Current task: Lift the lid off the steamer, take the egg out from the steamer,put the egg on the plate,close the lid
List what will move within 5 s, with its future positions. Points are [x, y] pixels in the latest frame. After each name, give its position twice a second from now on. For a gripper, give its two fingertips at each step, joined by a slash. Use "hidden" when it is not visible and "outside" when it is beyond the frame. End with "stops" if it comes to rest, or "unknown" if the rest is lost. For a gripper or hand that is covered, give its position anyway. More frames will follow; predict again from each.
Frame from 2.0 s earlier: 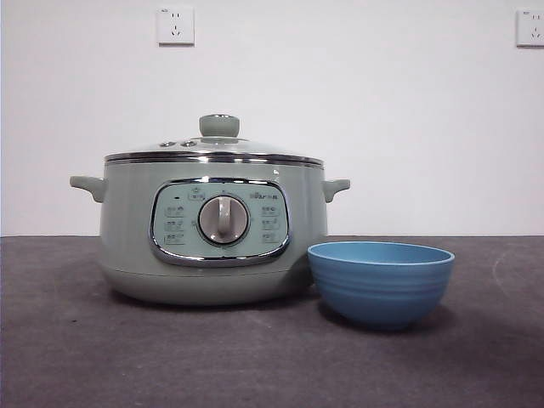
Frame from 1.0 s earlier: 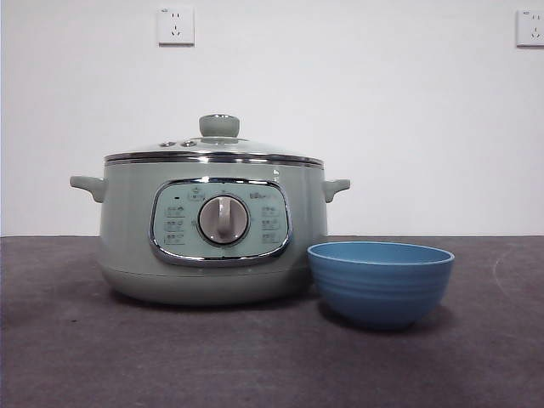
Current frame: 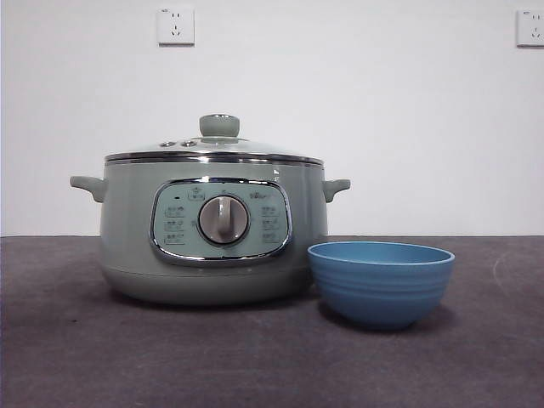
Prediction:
glass lid with green knob: [214, 146] [214, 146] [214, 146] [214, 146] [214, 146] [214, 146] [214, 146] [214, 146] [214, 146] [215, 102] hidden
left gripper: outside outside outside [150, 23]/[202, 0] [183, 72]/[235, 50] [200, 118]/[254, 102] [203, 138]/[257, 129] [207, 138]/[247, 133] [209, 136]/[244, 133] [207, 82]/[243, 79] outside
right gripper: outside outside outside [533, 1]/[536, 3] [532, 1]/[536, 3] [532, 1]/[536, 4] [532, 1]/[536, 4] [532, 1]/[536, 4] [532, 1]/[536, 4] [526, 2]/[529, 5] [455, 15]/[459, 21]

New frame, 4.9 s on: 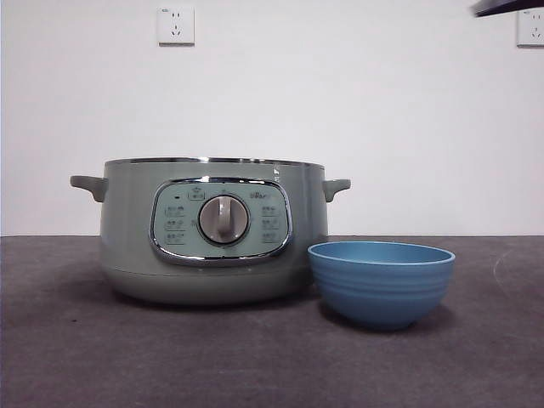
brown egg: hidden hidden hidden hidden hidden [289, 0] hidden [402, 134] [379, 244] [380, 274] hidden
right gripper: [471, 9]/[475, 15] [339, 56]/[344, 61] [214, 144]/[273, 152] [171, 208]/[246, 215] [181, 227]/[231, 232] [235, 71]/[275, 82] outside [363, 148]/[404, 158] [342, 257]/[382, 261] [337, 255]/[383, 262] [325, 163]/[385, 180]

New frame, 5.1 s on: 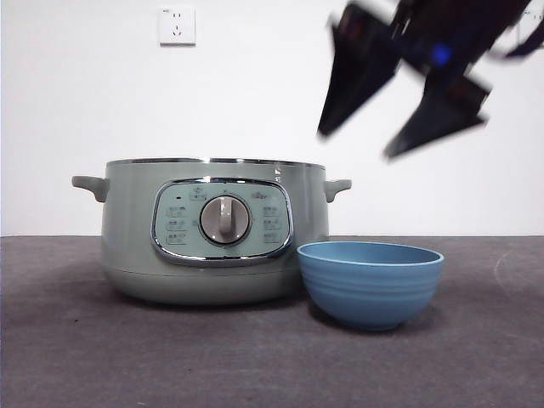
glass lid with green knob: hidden [120, 13] [180, 74] [207, 106] [214, 134] [214, 145] stops
left gripper: outside outside [171, 49]/[215, 45] [198, 89]/[236, 83] [206, 120]/[243, 116] [208, 135]/[243, 132] [204, 123]/[247, 116] [201, 102]/[256, 88] outside outside outside

